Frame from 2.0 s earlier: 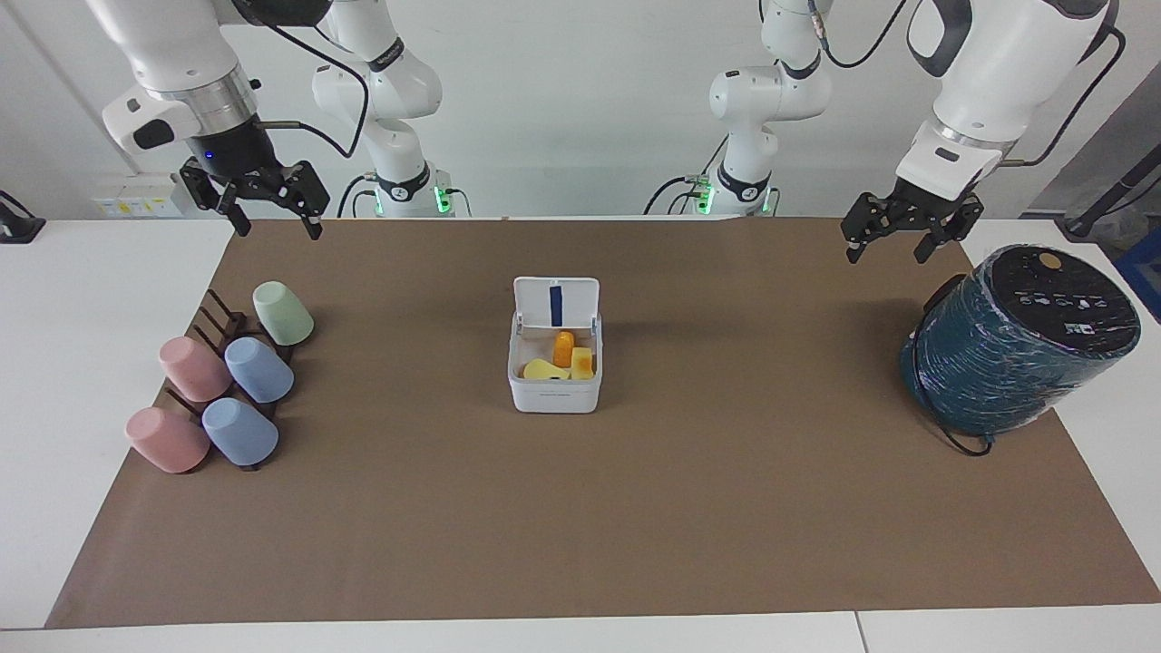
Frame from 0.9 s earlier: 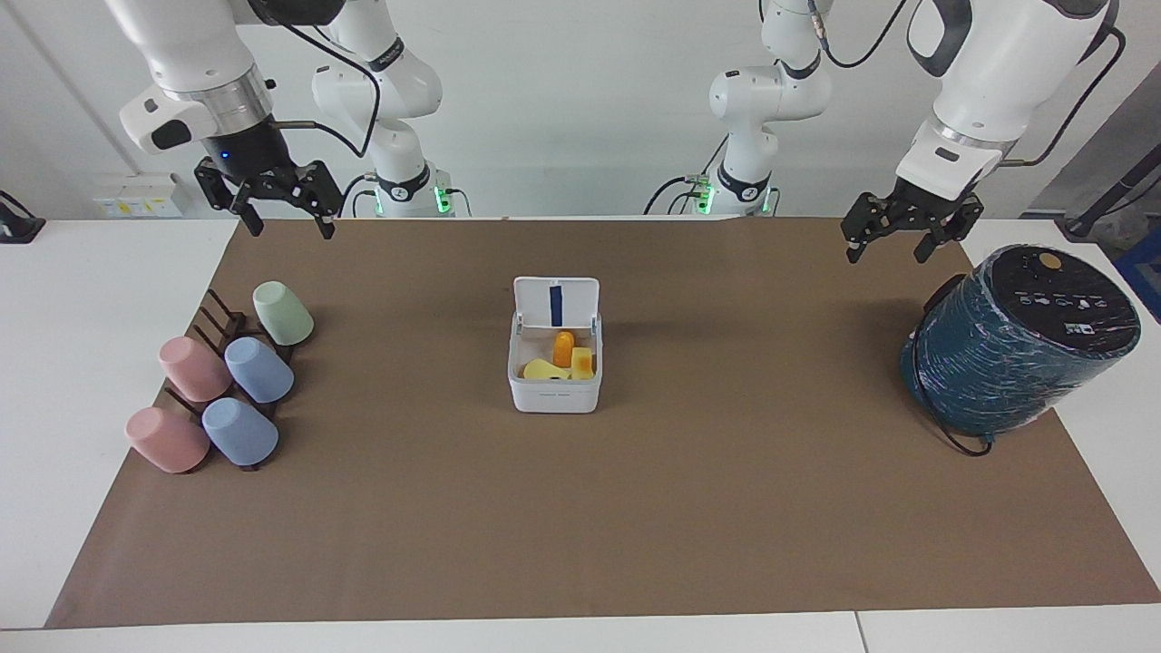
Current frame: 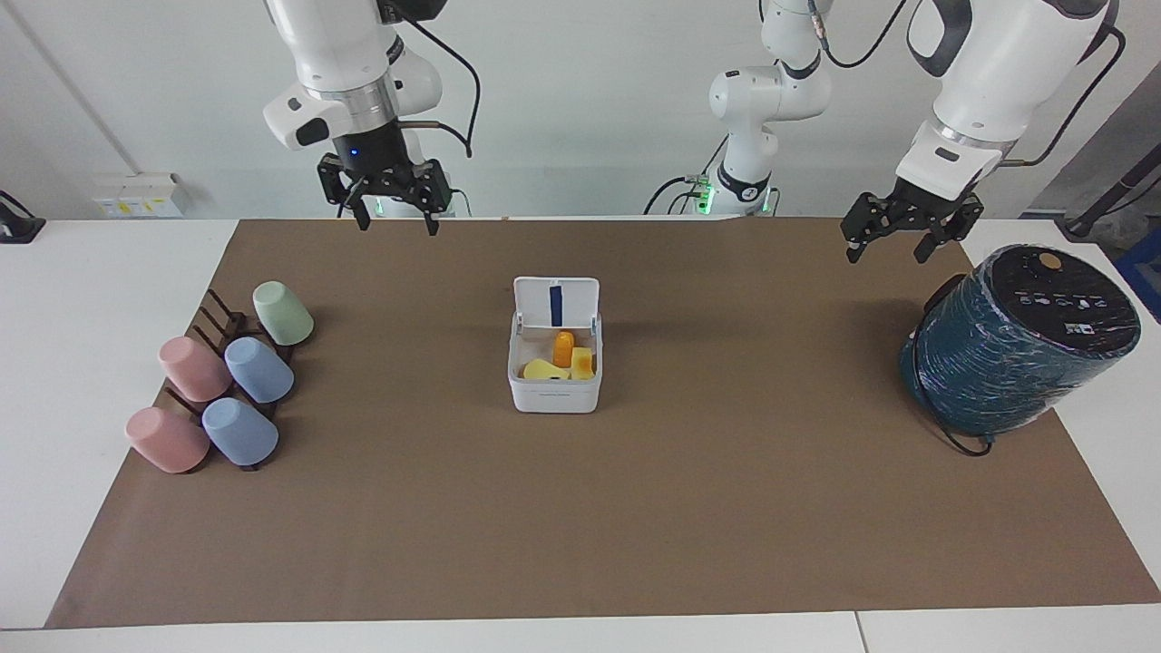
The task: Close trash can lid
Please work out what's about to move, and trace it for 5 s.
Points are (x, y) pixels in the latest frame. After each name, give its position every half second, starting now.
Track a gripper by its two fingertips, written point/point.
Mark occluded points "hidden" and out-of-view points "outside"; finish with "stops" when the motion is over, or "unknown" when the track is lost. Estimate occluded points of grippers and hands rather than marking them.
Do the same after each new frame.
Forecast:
white trash can lid: (555, 303) (555, 303) (555, 303) (555, 303) (555, 303) (555, 313) (555, 324) (555, 333) (555, 340) stops
left gripper: (365, 230)/(434, 234) (445, 225)/(510, 228) (495, 223)/(527, 224) (552, 236)/(559, 236) (562, 272)/(566, 272) (552, 302)/(558, 302) (551, 330)/(557, 330) (548, 351)/(554, 351) (549, 362)/(554, 362) stops

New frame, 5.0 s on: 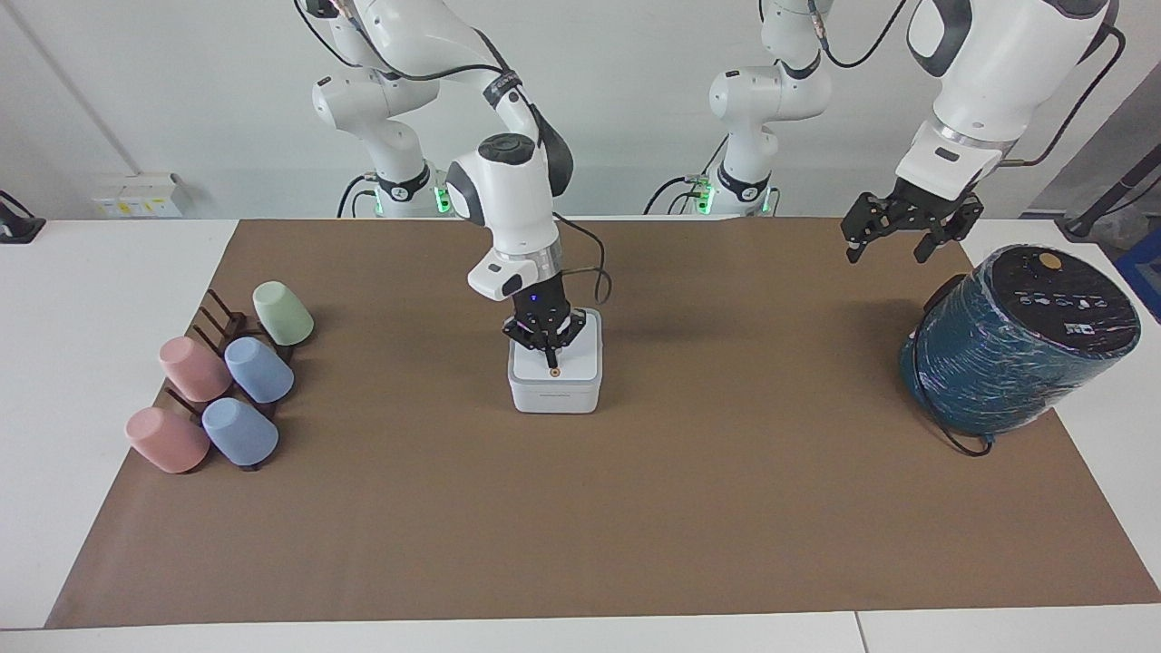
left gripper: (550, 370)/(555, 370) (550, 370)/(555, 370) (542, 348)/(554, 347) (436, 318)/(496, 316) (353, 290)/(420, 292) (280, 274)/(348, 278) (239, 238)/(310, 245) (221, 218)/(294, 224) stops

